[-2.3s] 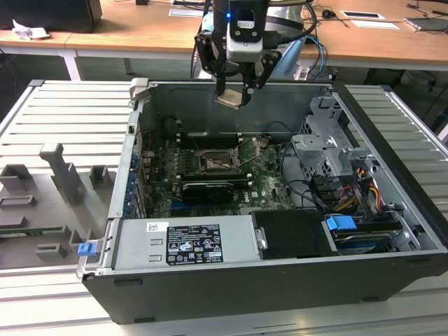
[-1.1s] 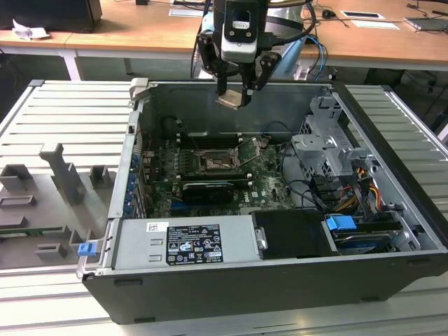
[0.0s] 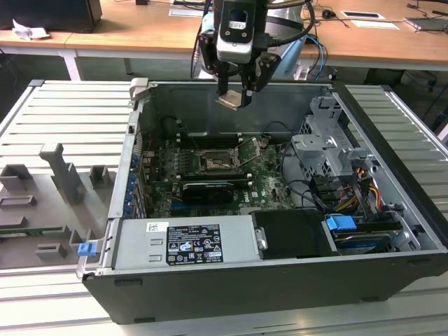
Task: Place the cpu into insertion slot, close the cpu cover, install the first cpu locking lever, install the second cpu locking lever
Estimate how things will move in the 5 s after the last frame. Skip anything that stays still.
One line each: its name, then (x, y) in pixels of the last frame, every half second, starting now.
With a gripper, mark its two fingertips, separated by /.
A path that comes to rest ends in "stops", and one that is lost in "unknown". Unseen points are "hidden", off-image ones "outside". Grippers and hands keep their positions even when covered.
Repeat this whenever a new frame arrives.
silver CPU chip: (230, 100) (230, 100) (230, 100) (230, 100) (230, 101) (230, 101) (230, 102) (231, 104) (231, 106) stops
gripper: (243, 109)/(224, 99) (244, 109)/(224, 99) (244, 109)/(224, 99) (244, 109)/(225, 99) (244, 110)/(225, 99) (243, 111)/(225, 100) (243, 112)/(225, 101) (243, 114)/(225, 103) (243, 115)/(226, 104) (242, 118)/(227, 106) (242, 121)/(227, 108)

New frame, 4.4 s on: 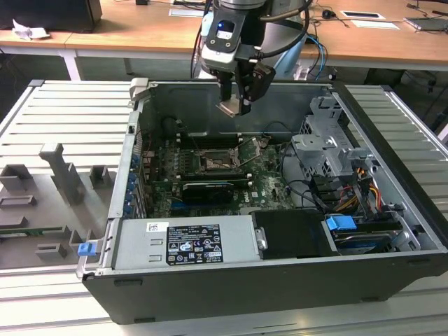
silver CPU chip: (231, 107) (231, 109) (231, 111) (230, 112) (230, 115) (230, 117) (230, 120) (230, 123) (229, 125) (229, 128) (229, 130)
gripper: (242, 117)/(226, 105) (242, 120)/(227, 108) (242, 122)/(227, 110) (241, 124)/(227, 111) (241, 125)/(229, 112) (240, 128)/(229, 114) (239, 132)/(230, 117) (238, 134)/(231, 120) (238, 137)/(231, 123) (237, 140)/(231, 125) (237, 143)/(230, 128)

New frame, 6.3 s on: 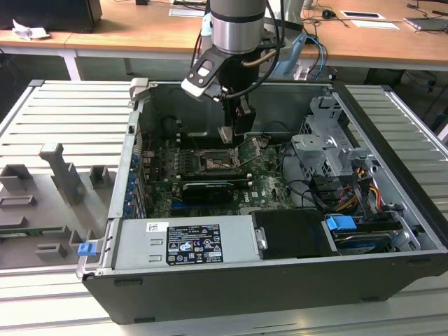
silver CPU chip: (228, 134) (228, 136) (228, 136) (227, 137) (227, 138) (227, 139) (227, 140) (226, 141) (225, 143) (223, 145) (222, 147)
gripper: (237, 146)/(230, 131) (236, 146)/(230, 132) (236, 147)/(230, 132) (236, 148)/(229, 133) (236, 149)/(229, 134) (236, 149)/(229, 135) (235, 151)/(228, 137) (234, 153)/(228, 138) (233, 155)/(228, 140) (230, 157)/(226, 142) (228, 160)/(226, 145)

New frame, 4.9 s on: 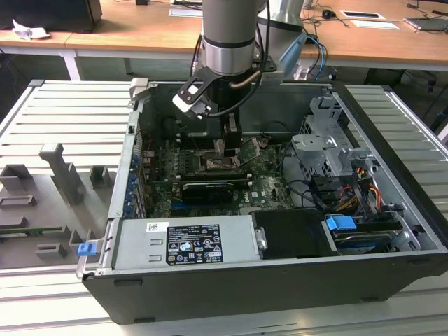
silver CPU chip: (222, 147) (221, 149) (221, 150) (220, 150) (218, 150) (216, 155) (215, 158) stops
gripper: (229, 159)/(226, 144) (227, 161)/(225, 146) (227, 161)/(224, 147) (225, 161)/(223, 147) (224, 162)/(222, 147) (219, 166)/(217, 152) (218, 169)/(217, 154) stops

